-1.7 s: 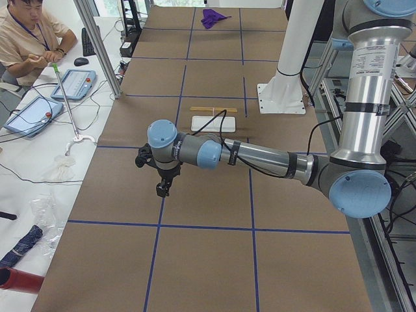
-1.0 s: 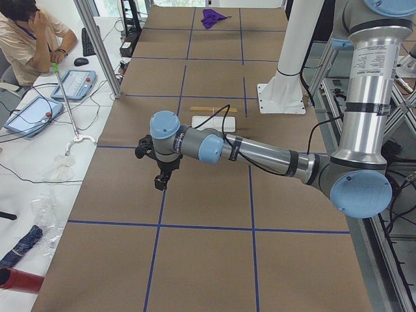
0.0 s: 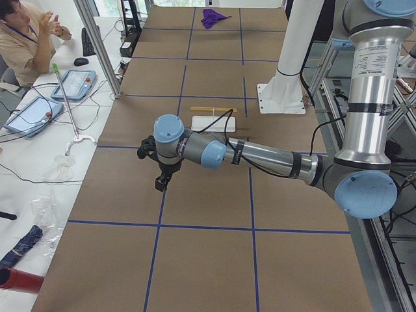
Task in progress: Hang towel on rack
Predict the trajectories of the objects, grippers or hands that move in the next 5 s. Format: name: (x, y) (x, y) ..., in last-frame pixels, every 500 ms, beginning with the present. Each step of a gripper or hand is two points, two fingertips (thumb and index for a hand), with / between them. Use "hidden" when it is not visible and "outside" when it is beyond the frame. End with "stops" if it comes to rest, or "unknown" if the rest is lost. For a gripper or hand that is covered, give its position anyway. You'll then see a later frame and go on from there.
purple towel: (212, 18) (212, 18) (212, 18) (212, 18) (212, 18) (212, 18) (212, 18) (208, 20) (202, 22) (196, 24) (197, 34)
human hand on the left: (46, 16)/(52, 12) (31, 14)/(35, 9) (22, 14)/(24, 7) (28, 17)/(32, 11) (34, 21)/(39, 15) (41, 22)/(48, 16) (51, 20)/(57, 13) (59, 28)/(66, 21) (67, 41)/(73, 35) (75, 54)/(81, 49) (78, 59)/(84, 55)
human hand on the right: (53, 25)/(56, 18) (37, 18)/(39, 11) (28, 14)/(29, 8) (36, 19)/(39, 14) (44, 24)/(48, 20) (52, 25)/(57, 21) (60, 20)/(65, 15) (62, 24)/(66, 21) (61, 33)/(62, 33) (59, 42)/(59, 46) (58, 44)/(57, 48)
robot's left gripper: (164, 188)/(177, 170) (164, 183)/(177, 165) (164, 181)/(177, 164) (166, 178)/(179, 160) (167, 175)/(179, 157) (167, 175)/(179, 157) (167, 175)/(179, 157) (167, 175)/(179, 157) (168, 171)/(179, 153) (173, 156)/(183, 138) (177, 131)/(183, 112)
robot's right gripper: (209, 2)/outside (209, 3)/outside (214, 7)/(211, 2) (213, 13)/(210, 8) (212, 14)/(210, 11) (209, 13)/(207, 9) (209, 13)/(207, 10) (208, 12)/(208, 11) (200, 5)/(200, 5) (193, 6)/(193, 6) (193, 15)/(193, 15)

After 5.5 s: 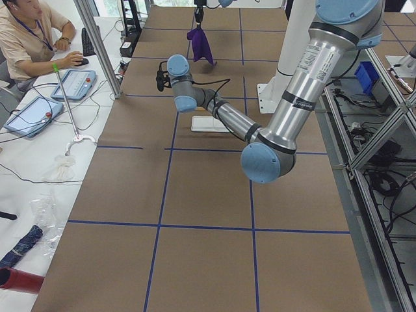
purple towel: (200, 45) (205, 54) (210, 63) (213, 68) (214, 68) (214, 68) (213, 70) (212, 77) (211, 87) (209, 97) (209, 103)
human hand on the left: (79, 61)/(84, 57) (79, 60)/(84, 56) (78, 60)/(83, 55) (69, 51)/(73, 46) (46, 30)/(50, 25) (25, 11)/(28, 5) (22, 11)/(24, 4) (22, 11)/(24, 5) (22, 12)/(23, 5) (22, 12)/(23, 6) (29, 14)/(32, 10)
robot's left gripper: (183, 101)/(183, 84) (187, 78)/(183, 62) (190, 67)/(185, 53) (193, 64)/(188, 50) (199, 64)/(195, 52) (203, 63)/(199, 54) (200, 60)/(200, 59) (200, 60)/(200, 59) (206, 66)/(205, 65) (206, 76)/(206, 76) (199, 111)/(199, 110)
robot's right gripper: (197, 27)/(197, 27) (203, 41)/(203, 41) (210, 48)/(210, 48) (211, 51)/(211, 51) (211, 51)/(211, 51) (211, 51)/(211, 51) (210, 50)/(210, 50) (209, 47)/(211, 46) (212, 33)/(215, 33) (209, 29)/(213, 29) (206, 27)/(209, 26)

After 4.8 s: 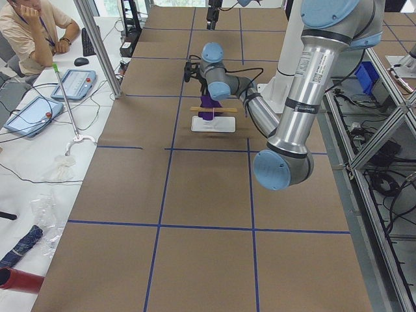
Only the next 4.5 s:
purple towel: (209, 103) hidden hidden hidden (205, 118) stops
human hand on the left: (21, 12)/(23, 6) (36, 16)/(42, 14) (40, 18)/(47, 17) (34, 18)/(41, 17) (33, 19)/(39, 18) (44, 22)/(50, 24) (48, 24)/(55, 27) (47, 25)/(54, 27) (63, 36)/(70, 35) (76, 45)/(83, 42)
human hand on the right: (57, 45)/(55, 51) (53, 41)/(52, 46) (49, 34)/(48, 39) (45, 27)/(42, 30) (43, 21)/(41, 22) (50, 19)/(54, 17) (61, 21)/(68, 18) (76, 26)/(82, 24) (80, 27)/(85, 25) (80, 27)/(85, 25)
robot's left gripper: (203, 93)/(203, 92) (195, 123)/(195, 123) (193, 131)/(193, 130) (186, 141)/(191, 130) (172, 165)/(182, 151) (163, 192)/(175, 175) (174, 205)/(185, 185) (181, 211)/(191, 190) (174, 208)/(184, 188) (174, 207)/(184, 187)
robot's right gripper: (207, 28)/(211, 27) (204, 26)/(208, 25) (203, 25)/(207, 24) (204, 23)/(206, 20) (200, 14)/(200, 9) (202, 2)/outside outside outside (213, 1)/outside (213, 2)/outside

